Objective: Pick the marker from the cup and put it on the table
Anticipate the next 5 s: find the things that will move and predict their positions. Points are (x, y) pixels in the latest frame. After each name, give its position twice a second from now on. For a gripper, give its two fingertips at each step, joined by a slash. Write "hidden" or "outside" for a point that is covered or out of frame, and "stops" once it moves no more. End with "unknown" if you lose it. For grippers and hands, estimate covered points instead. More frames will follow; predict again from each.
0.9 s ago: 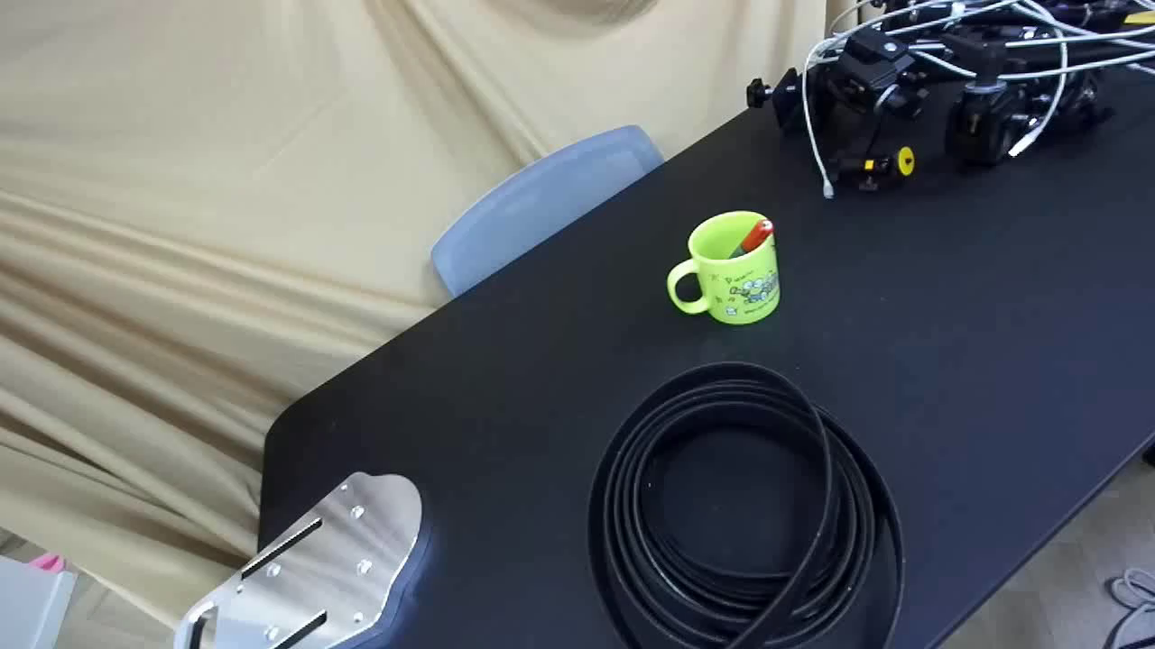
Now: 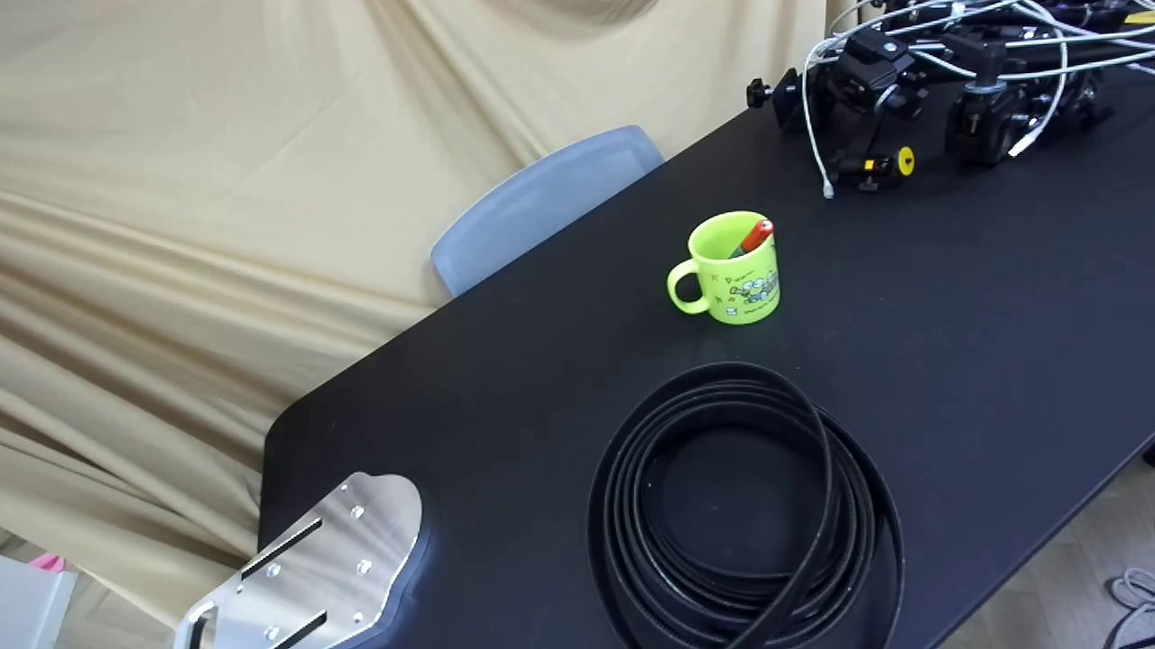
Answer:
grey marker with red cap: (738, 258) (738, 258) (738, 258) (738, 258) (738, 258) (738, 258) (738, 258) (738, 258) (738, 258) (739, 257) (754, 213)
gripper: outside outside outside (819, 35)/(757, 98) (833, 132)/(776, 193) (835, 142)/(780, 203) (818, 166)/(769, 225) (793, 188)/(752, 238) (770, 219)/(755, 239) (763, 227)/(755, 239) (777, 172)/(767, 185)

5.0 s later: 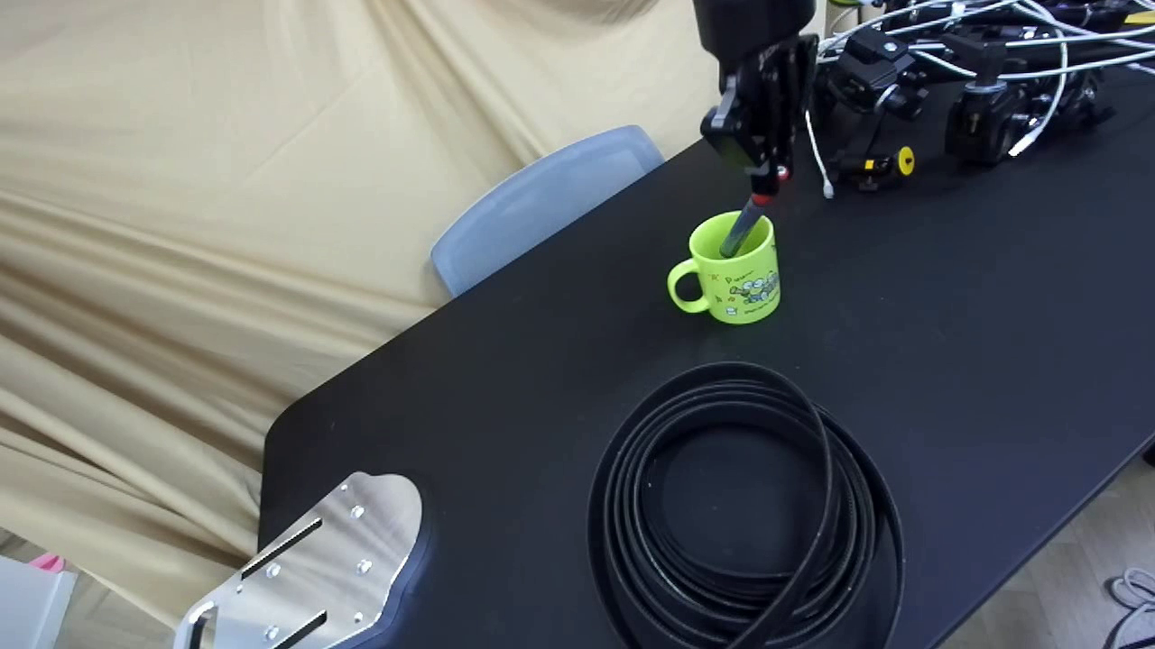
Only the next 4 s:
grey marker with red cap: (754, 213) (783, 110) (820, 70) (838, 97) (840, 147) (837, 193) (818, 222) (811, 238) (814, 238)
gripper: (777, 172)/(767, 185) (807, 60)/(793, 74) (868, 11)/(850, 23) (889, 72)/(874, 82) (891, 133)/(881, 144) (865, 156)/(859, 168) (846, 182)/(838, 194) (839, 203)/(817, 228) (872, 182)/(819, 227)

